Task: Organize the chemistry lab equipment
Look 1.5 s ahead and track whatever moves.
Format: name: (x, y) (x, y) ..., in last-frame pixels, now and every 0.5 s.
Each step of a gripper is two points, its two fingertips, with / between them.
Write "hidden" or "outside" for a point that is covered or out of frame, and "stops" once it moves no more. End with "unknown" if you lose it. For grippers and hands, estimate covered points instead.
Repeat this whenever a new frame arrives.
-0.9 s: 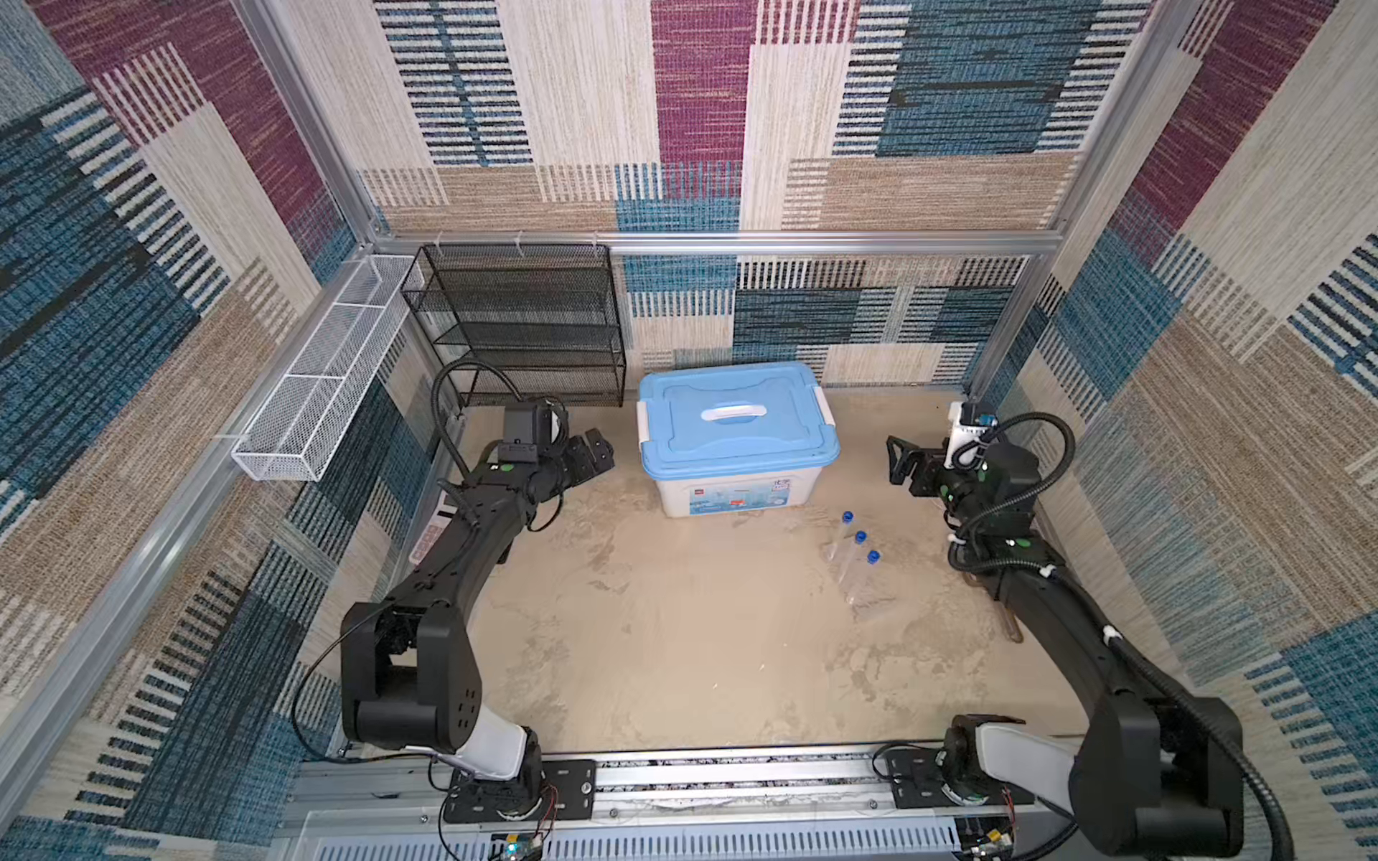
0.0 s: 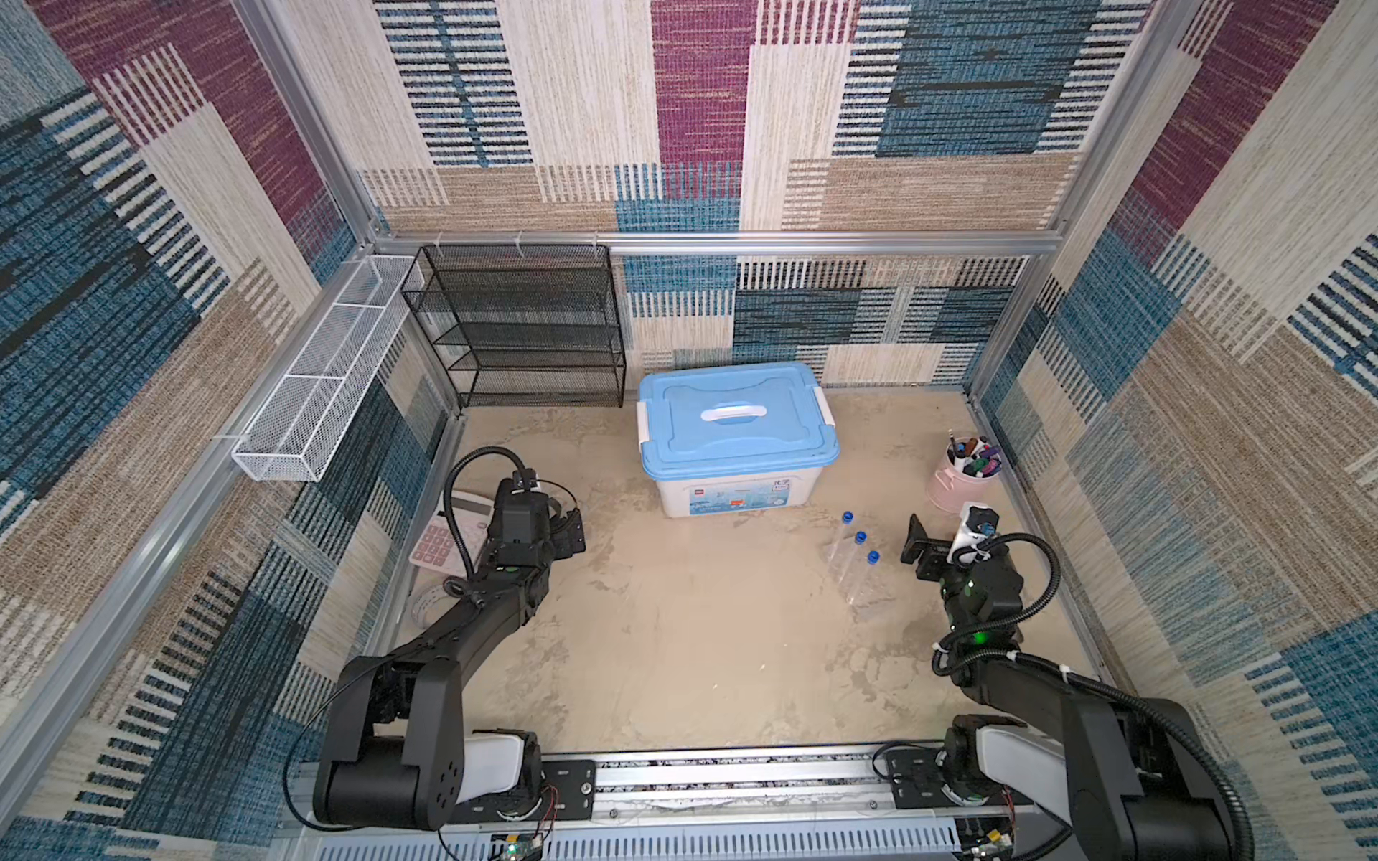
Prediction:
robot's right gripper: (914, 517)/(972, 526) (900, 502)/(955, 507) (889, 504)/(942, 504) (887, 501)/(940, 499)

